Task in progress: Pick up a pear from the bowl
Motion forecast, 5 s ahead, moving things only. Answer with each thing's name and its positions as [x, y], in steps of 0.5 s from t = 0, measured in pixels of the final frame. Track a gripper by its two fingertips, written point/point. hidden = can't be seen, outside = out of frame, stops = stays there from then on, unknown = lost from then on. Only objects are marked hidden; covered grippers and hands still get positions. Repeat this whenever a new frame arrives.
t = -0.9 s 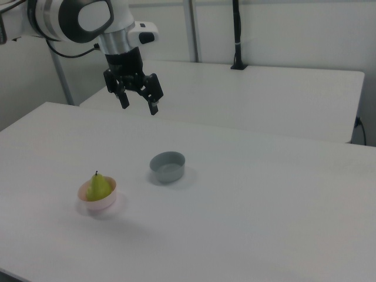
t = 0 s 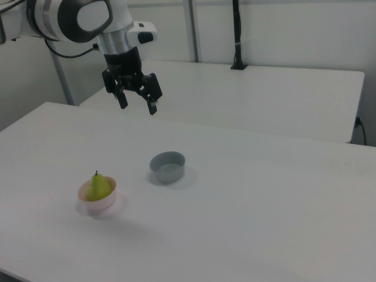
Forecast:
green pear: [99, 189] [99, 189] [99, 189] [99, 189] [98, 189] [98, 189] [98, 187] [99, 183] [104, 171] [124, 177] [157, 196]
gripper: [154, 112]/[127, 107] [135, 129]/[101, 129] [114, 152]/[82, 152] [106, 173]/[79, 173] [112, 181]/[85, 181] [108, 187]/[86, 187] [107, 188]/[88, 188] [107, 181]/[89, 182] [109, 169]/[90, 169] [130, 167]/[110, 166] [177, 188]/[156, 186]

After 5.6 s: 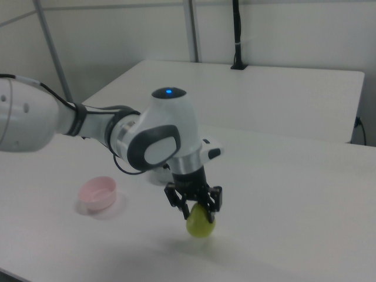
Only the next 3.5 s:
green pear: [200, 220] [204, 226] [207, 231] [210, 237] stops
gripper: [212, 219]/[189, 217] [221, 235]/[199, 232] [226, 234]/[194, 229] [230, 208]/[199, 201] [193, 149]/[165, 141] [156, 117]/[129, 111] [149, 119]/[121, 113] [147, 112]/[119, 104]

